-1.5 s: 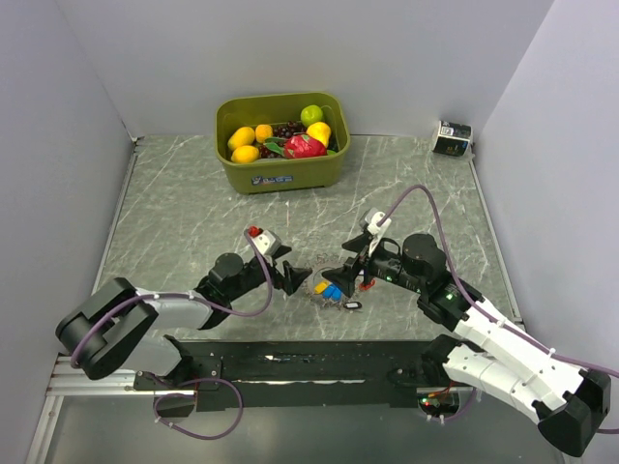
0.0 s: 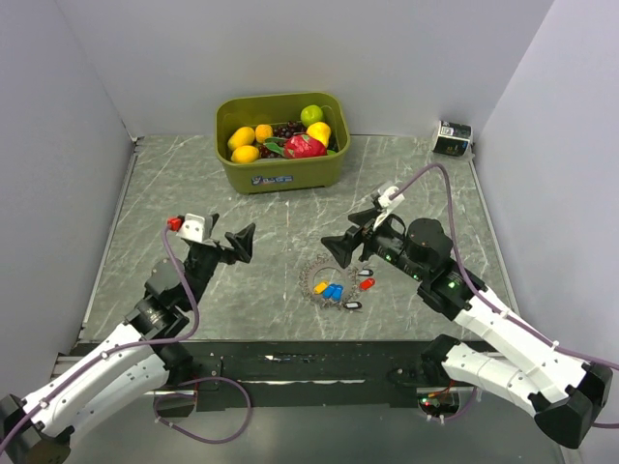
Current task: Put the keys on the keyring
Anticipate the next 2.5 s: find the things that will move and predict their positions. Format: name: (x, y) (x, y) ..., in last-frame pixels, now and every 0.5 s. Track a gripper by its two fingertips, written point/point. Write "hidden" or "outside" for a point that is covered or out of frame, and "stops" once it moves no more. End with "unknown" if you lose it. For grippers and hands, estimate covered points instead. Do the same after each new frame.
robot's left gripper: (218, 214)/(253, 223) (211, 239)/(242, 237) (207, 246)/(238, 240) (228, 237)/(256, 233) (203, 237)/(227, 223) (183, 230)/(208, 215)
robot's right gripper: (322, 237)/(348, 216) (333, 248)/(360, 234) (361, 243)/(390, 242) (365, 242)/(394, 243) (367, 245)/(395, 246) (367, 239)/(396, 240)

